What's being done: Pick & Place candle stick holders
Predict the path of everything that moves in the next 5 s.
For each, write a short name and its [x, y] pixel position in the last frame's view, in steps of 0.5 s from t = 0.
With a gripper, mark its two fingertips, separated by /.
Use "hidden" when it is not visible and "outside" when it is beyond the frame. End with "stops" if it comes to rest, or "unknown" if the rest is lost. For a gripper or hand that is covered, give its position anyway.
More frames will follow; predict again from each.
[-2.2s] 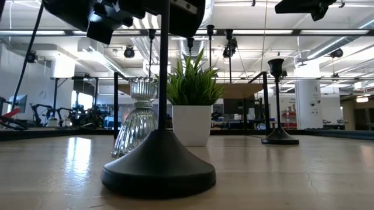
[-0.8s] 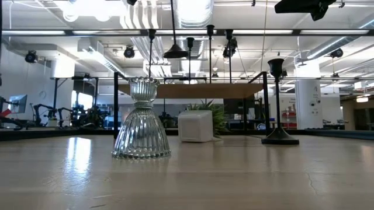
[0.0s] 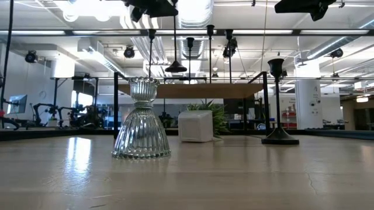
tall black candlestick holder: [175, 38] [172, 49] [171, 51] [170, 54] stops
robot's left gripper: [173, 14]/[174, 14] [171, 28]/[171, 28] [170, 37]/[171, 36] [169, 38]/[169, 38] [169, 39]/[169, 39] [169, 41]/[170, 40] [168, 41]/[169, 41] [169, 41]/[171, 40] [168, 40]/[173, 39] [165, 31]/[171, 27] outside

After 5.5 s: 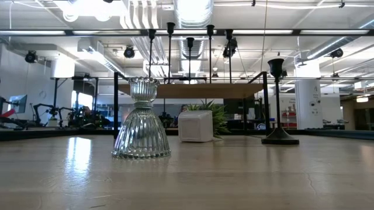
robot's left gripper: outside [128, 11]/outside [123, 2]/outside [122, 2]/outside [121, 6]/outside [120, 7]/outside stops
robot's right gripper: outside outside [214, 46]/[219, 49] [199, 81]/[208, 78] [192, 96]/[201, 90] [194, 104]/[203, 100] [196, 108]/[204, 107] [194, 109]/[202, 107] [193, 109]/[201, 108] [192, 126]/[200, 126] [192, 112]/[196, 113]

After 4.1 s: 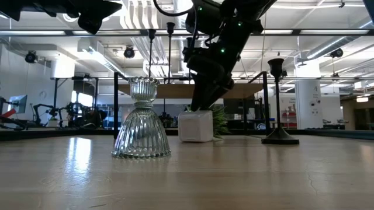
green plant in white pot: [202, 121] [199, 119] [200, 113] [203, 107] [201, 106] [200, 106] [200, 106] [198, 105] stops
robot's right gripper: [193, 110]/[201, 110] [191, 127]/[199, 127] [192, 111]/[195, 112] [201, 114]/[201, 114] [201, 114]/[201, 114] [201, 114]/[202, 114] [201, 114]/[203, 113] [198, 110]/[200, 109] [198, 108]/[199, 107] [198, 106]/[199, 103] [202, 104]/[202, 100]

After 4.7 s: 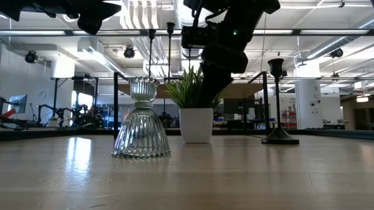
short black candlestick holder: [279, 102] [279, 102] [279, 102] [279, 102] [279, 102] [279, 102] [279, 102] [279, 102] [279, 102] [279, 99] [253, 36]
robot's right gripper: [199, 106]/[200, 103] [197, 89]/[197, 86] [223, 41]/[222, 43] [279, 15]/[280, 14] [301, 52]/[304, 53] [295, 79]/[299, 80] [282, 90]/[287, 90] [276, 87]/[281, 89] [270, 88]/[274, 89] [272, 92]/[272, 92] [245, 13]/[245, 13]

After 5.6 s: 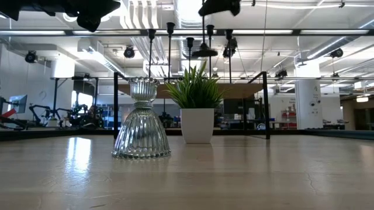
short black candlestick holder: [204, 26] [199, 38] [194, 50] [191, 57] stops
robot's right gripper: [200, 14]/[200, 14] [188, 36]/[188, 36] [189, 47]/[189, 47] [189, 50]/[189, 50] [188, 50]/[188, 51] [188, 53]/[188, 53] [188, 53]/[188, 53] [187, 52]/[188, 54] [186, 51]/[189, 55] [191, 47]/[194, 51] [205, 43]/[207, 48]

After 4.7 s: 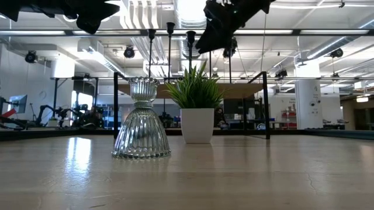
robot's right gripper: [196, 48]/[198, 52] [210, 49]/[212, 53] [200, 52]/[200, 52] [190, 68]/[190, 68] [186, 77]/[186, 77] [189, 79]/[189, 79] [190, 80]/[190, 80] [188, 83]/[188, 83] [190, 84]/[190, 84] [190, 83]/[190, 83] [188, 87]/[188, 87]

